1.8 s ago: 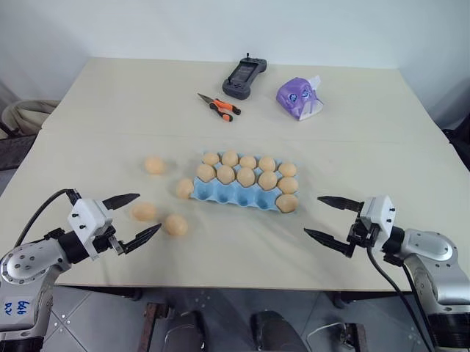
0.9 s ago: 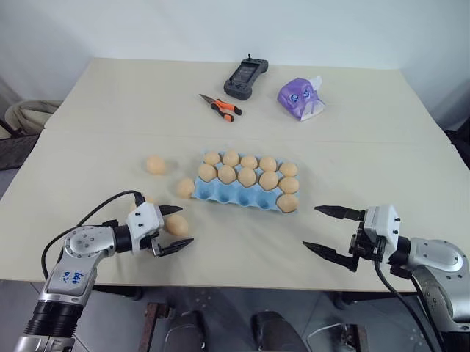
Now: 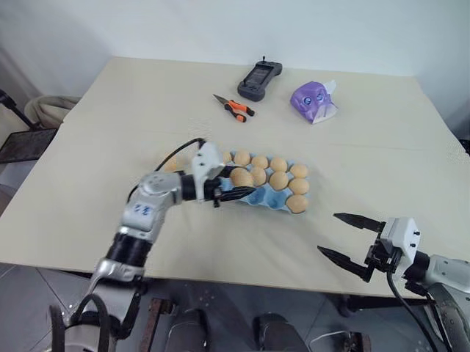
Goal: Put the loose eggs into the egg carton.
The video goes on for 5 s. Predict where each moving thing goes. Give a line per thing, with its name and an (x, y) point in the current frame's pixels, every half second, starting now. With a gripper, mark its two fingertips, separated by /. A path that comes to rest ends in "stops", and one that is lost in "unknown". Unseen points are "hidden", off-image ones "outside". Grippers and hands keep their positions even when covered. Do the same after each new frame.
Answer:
brown egg: (242, 178) (281, 192) (277, 195) (272, 197) (274, 198) (269, 199) (269, 199) (277, 199) (271, 199) stops
brown egg: hidden (159, 194) (161, 192) (163, 191) (167, 189) (161, 191) (158, 189) (205, 194) (253, 184) (252, 189) (251, 194)
left gripper: (246, 169)/(256, 189) (286, 183)/(293, 204) (211, 188)/(227, 210) (136, 192)/(161, 215) (123, 198)/(149, 219) (151, 178)/(175, 193) (151, 183)/(169, 191) (203, 188)/(215, 203) (250, 177)/(264, 193) (197, 187)/(215, 207) (144, 197)/(166, 221)
right gripper: (333, 214)/(317, 246) (336, 214)/(315, 244) (323, 209)/(305, 240) (310, 203)/(296, 235) (308, 197)/(295, 229) (306, 200)/(293, 232) (305, 199)/(291, 232) (308, 197)/(292, 230) (327, 200)/(304, 230) (318, 200)/(299, 232) (309, 199)/(294, 234)

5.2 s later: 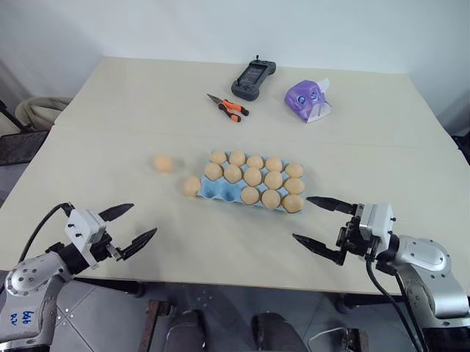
brown egg: (192, 186) (190, 186) (181, 185) (188, 182) (212, 189) (229, 189) (230, 191) (233, 191) (231, 191) (228, 191) (234, 191)
brown egg: (163, 164) (161, 164) (162, 164) (164, 163) (169, 162) (168, 161) (165, 162) (167, 162) (165, 163) (162, 163) (162, 182)
left gripper: (134, 205)/(157, 228) (170, 169)/(191, 191) (176, 175)/(198, 197) (187, 173)/(202, 186) (217, 179)/(227, 195) (200, 180)/(216, 197) (144, 185)/(169, 201) (101, 195)/(134, 207) (141, 160)/(170, 169) (153, 158)/(177, 161) (159, 174)/(178, 185)
right gripper: (306, 198)/(292, 234) (308, 196)/(293, 231) (315, 197)/(297, 231) (316, 195)/(297, 228) (323, 197)/(303, 229) (322, 197)/(302, 230) (313, 193)/(296, 226) (305, 190)/(290, 223) (305, 190)/(290, 222) (305, 191)/(287, 222) (310, 194)/(289, 224)

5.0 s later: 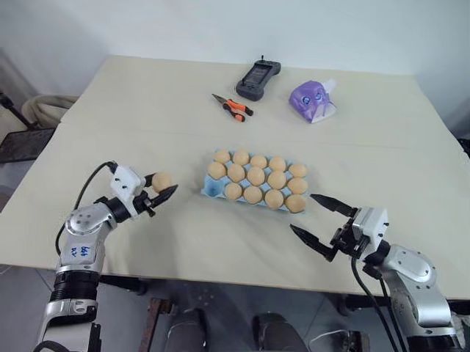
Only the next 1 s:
brown egg: (162, 182) (210, 175) (209, 186)
left gripper: (159, 174)/(178, 185) (206, 166)/(222, 180) (189, 171)/(206, 197)

